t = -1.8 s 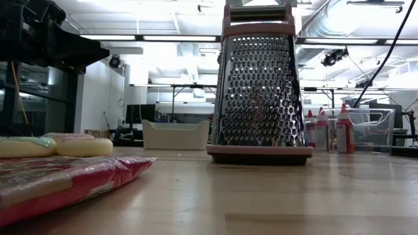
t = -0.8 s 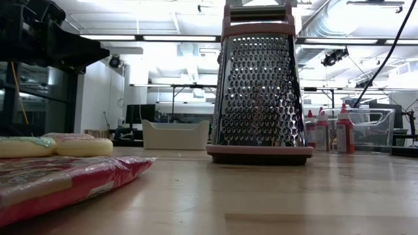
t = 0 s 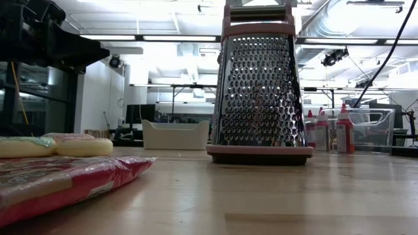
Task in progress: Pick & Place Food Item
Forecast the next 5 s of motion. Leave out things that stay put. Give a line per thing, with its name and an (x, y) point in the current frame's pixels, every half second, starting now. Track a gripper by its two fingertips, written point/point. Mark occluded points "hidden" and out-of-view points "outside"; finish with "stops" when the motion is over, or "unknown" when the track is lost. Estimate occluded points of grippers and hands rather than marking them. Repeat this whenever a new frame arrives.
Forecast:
dark purple squeeze bottle: hidden hidden hidden hidden (417, 73) (397, 76) (372, 79) (351, 78) (333, 78) (346, 80) (346, 80)
robot's right gripper: outside outside outside outside outside (397, 51)/(405, 54) (369, 60)/(376, 63) (336, 52)/(342, 55) (330, 62)/(336, 64) (342, 64)/(348, 66) (342, 65)/(349, 66)

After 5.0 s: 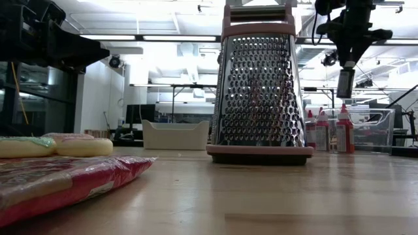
dark purple squeeze bottle: (346, 80) (360, 91) (360, 110) (362, 124) (364, 132) stops
robot's right gripper: (342, 65)/(349, 66) (354, 75)/(362, 74) (354, 95)/(362, 94) (354, 109)/(363, 108) (356, 116)/(365, 116) (354, 116)/(366, 116) (353, 114)/(366, 114) (352, 100)/(366, 102) (349, 94)/(361, 97) (328, 75)/(335, 82) (333, 62)/(335, 72)

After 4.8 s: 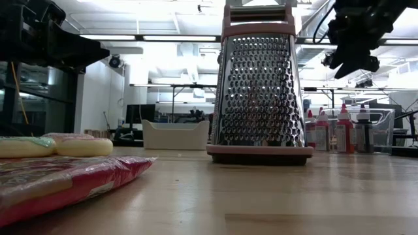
robot's right gripper: (329, 67)/(333, 76) (341, 54)/(341, 66) (382, 24)/(369, 43) outside outside outside outside outside outside outside outside

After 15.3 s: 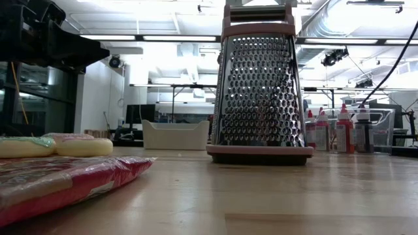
yellow-orange squeeze bottle: hidden (379, 76) (339, 86) (314, 90) (317, 75) (325, 67) (336, 71) (337, 77) (329, 90) (324, 105) (327, 115)
robot's right gripper: outside (395, 49)/(393, 54) (339, 67)/(341, 71) (313, 76)/(317, 79) (317, 59)/(321, 62) (329, 50)/(333, 52) (339, 58)/(344, 59) (338, 62)/(343, 62) (326, 76)/(331, 76) (320, 90)/(326, 90) (320, 101)/(326, 101)

